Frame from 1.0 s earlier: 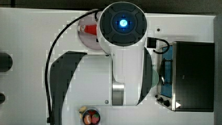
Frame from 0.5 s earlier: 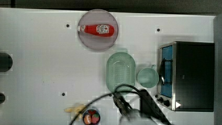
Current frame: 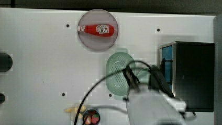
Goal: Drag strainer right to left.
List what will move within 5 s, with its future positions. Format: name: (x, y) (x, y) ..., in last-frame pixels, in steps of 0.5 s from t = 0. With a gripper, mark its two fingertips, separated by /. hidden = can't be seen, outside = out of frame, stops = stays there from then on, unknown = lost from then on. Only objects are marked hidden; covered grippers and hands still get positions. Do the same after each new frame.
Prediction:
green oval strainer: (121, 74) (121, 74) (121, 74) (116, 74) (110, 74) (104, 74) (94, 74) (84, 73) (74, 73) (64, 72) (53, 72)
gripper: (141, 94)/(129, 73) (124, 87)/(118, 72) (119, 79)/(116, 65) (113, 81)/(112, 67) (106, 82)/(106, 69) (95, 82)/(94, 68) (83, 83)/(83, 70) (74, 82)/(74, 68) (64, 79)/(65, 65) (53, 77)/(55, 63) (44, 78)/(45, 65)

